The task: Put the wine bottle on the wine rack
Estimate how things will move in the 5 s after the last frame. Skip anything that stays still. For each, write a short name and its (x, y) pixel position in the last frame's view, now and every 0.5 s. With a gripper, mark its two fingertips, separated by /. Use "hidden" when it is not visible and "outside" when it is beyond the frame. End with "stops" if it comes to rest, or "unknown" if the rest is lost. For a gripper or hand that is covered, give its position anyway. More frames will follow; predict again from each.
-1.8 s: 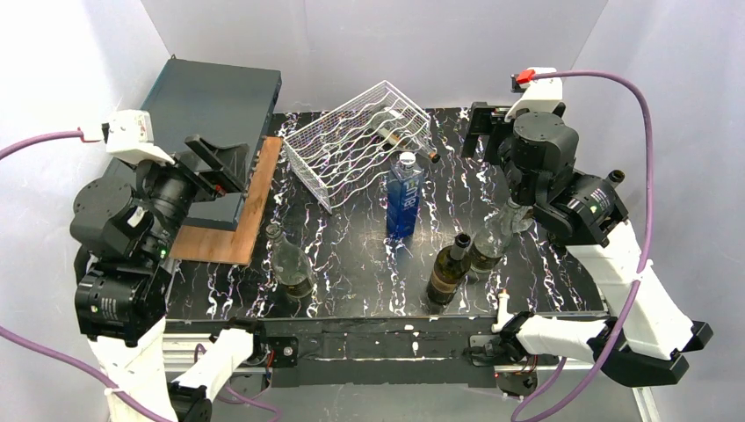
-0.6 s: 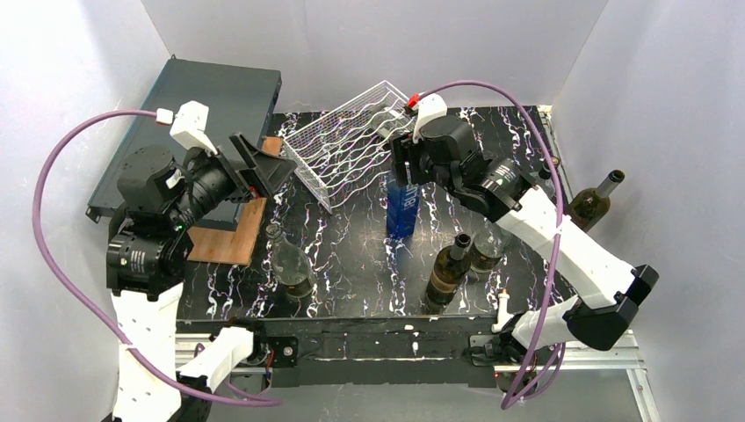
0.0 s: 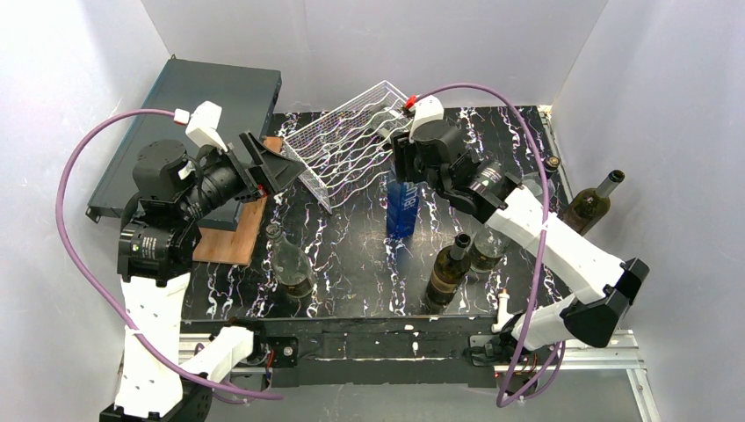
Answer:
blue square glass bottle: (403, 198) (403, 198) (392, 197) (376, 197) (365, 215) (360, 235) (355, 241) (351, 245) (354, 251) stops
robot's left gripper: (276, 168)/(304, 167) (277, 169)/(305, 169) (279, 169)/(306, 167) (294, 169)/(316, 165) (296, 169)/(317, 164) (296, 170)/(318, 166) (294, 169)/(317, 166) (293, 170)/(316, 167) (292, 173)/(316, 170) (276, 166)/(305, 167) (245, 159)/(282, 162)
robot's right gripper: (394, 161)/(417, 154) (396, 162)/(412, 158) (394, 160)/(410, 156) (384, 157)/(399, 152) (370, 165)/(384, 159) (365, 205)/(380, 198) (365, 228)/(381, 220) (374, 273)/(387, 264) (378, 290)/(391, 281) (365, 302)/(394, 280) (350, 270)/(380, 249)

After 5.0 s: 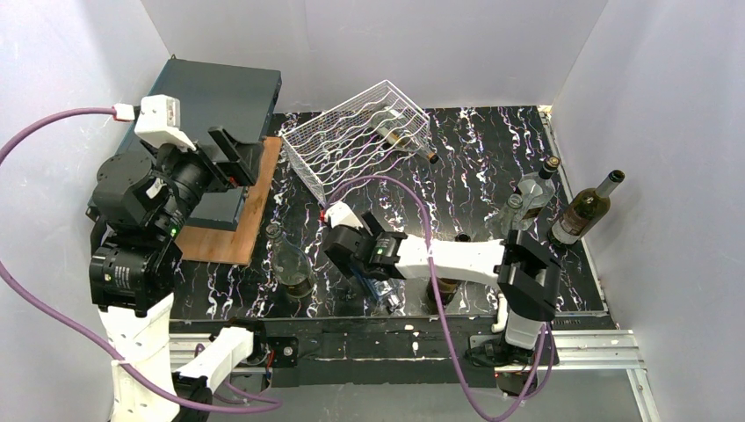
blue square glass bottle: (357, 254) (359, 255) (359, 255) (357, 255) (359, 255) (369, 253) (373, 246) (370, 238) (366, 230) (361, 225) (355, 218)
robot's left gripper: (218, 141)/(261, 143) (210, 124)/(256, 127) (205, 120)/(253, 123) (205, 122)/(254, 126) (206, 123)/(255, 127) (200, 133)/(249, 135) (202, 139)/(250, 139) (199, 139)/(247, 139) stops
robot's right gripper: (348, 260)/(375, 239) (351, 259)/(373, 241) (346, 251)/(365, 236) (344, 253)/(365, 236) (346, 254)/(364, 239) (366, 255)/(386, 240) (364, 242)/(384, 229) (362, 237)/(381, 224) (357, 226)/(377, 213) (353, 224)/(371, 210) (344, 216)/(361, 202)

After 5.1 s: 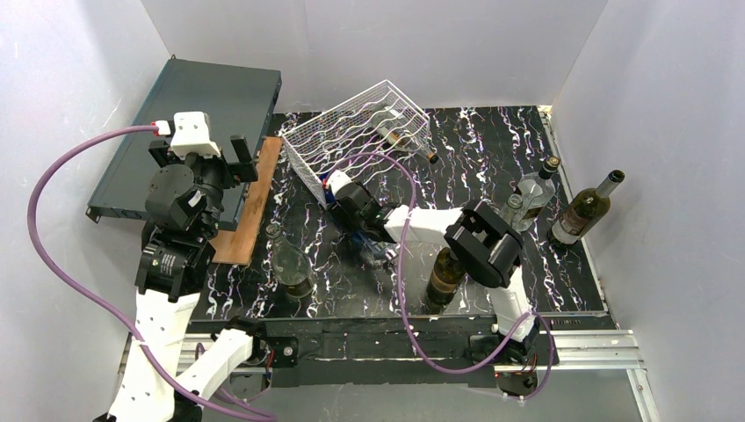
blue square glass bottle: (354, 217) (351, 211) (350, 210) (350, 210) (350, 210) (350, 210) (350, 210) (349, 209) (343, 201) (335, 192) (330, 187)
robot's right gripper: (346, 218)/(363, 204) (340, 211)/(357, 197) (339, 212)/(357, 197) (337, 213)/(360, 194) (359, 227)/(383, 206) (355, 239)/(378, 217) (363, 242)/(381, 225) (362, 238)/(379, 221) (349, 223)/(366, 207) (341, 212)/(358, 197) (338, 209)/(355, 194)

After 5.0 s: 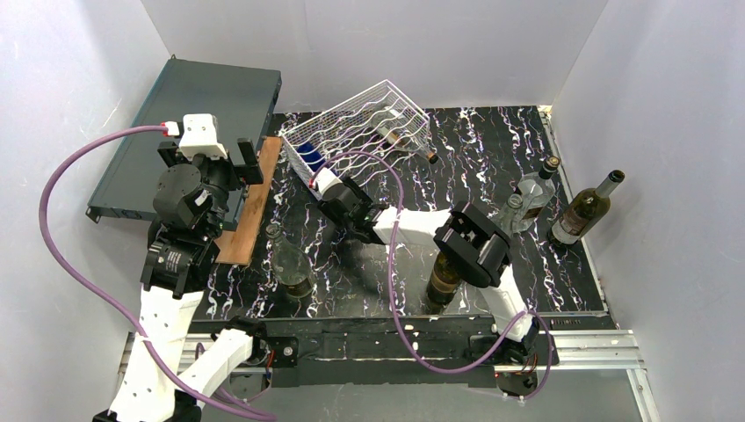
robot's right gripper: (339, 209)/(355, 194) (334, 213)/(356, 194) (338, 219)/(363, 199) (343, 220)/(365, 204) (343, 218)/(361, 205) (339, 217)/(363, 201) (342, 211)/(369, 194) (369, 187)/(401, 167) (425, 205)/(462, 188) (437, 240)/(472, 225) (441, 248)/(465, 238)

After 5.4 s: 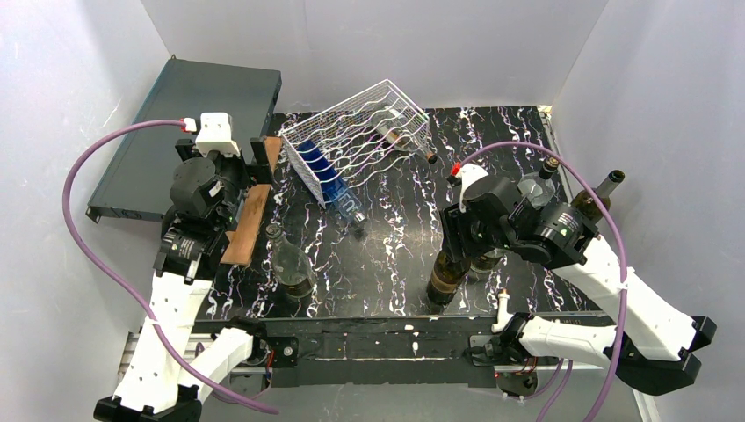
dark wine bottle with brown label: (448, 272) (444, 260) (428, 223) (412, 186) (406, 190) (401, 201) (397, 209) (395, 214) stops
robot's right gripper: (442, 248)/(464, 239) (444, 247)/(461, 240) (434, 224)/(446, 219) (403, 171)/(416, 167) (405, 181)/(417, 177) (406, 211)/(419, 208) (406, 240)/(416, 238) (408, 251)/(416, 248) (407, 252)/(413, 251) (407, 260)/(425, 254) (403, 255)/(419, 250)

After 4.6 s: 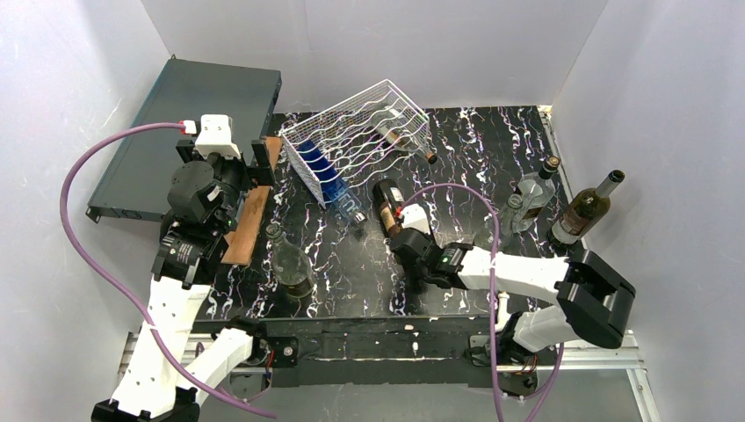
dark wine bottle with brown label: (393, 216) (391, 213) (389, 210) (390, 210) (389, 205) (384, 199) (375, 199) (368, 191) (360, 182) (352, 173) (349, 170)
robot's right gripper: (407, 258)/(424, 253) (404, 256)/(420, 250) (401, 249)/(413, 245) (403, 247)/(415, 243) (403, 243)/(415, 238) (401, 236)/(411, 231) (394, 230)/(404, 225) (389, 225)/(399, 219) (381, 213)/(391, 207) (374, 201)/(383, 195) (370, 195)/(379, 188)

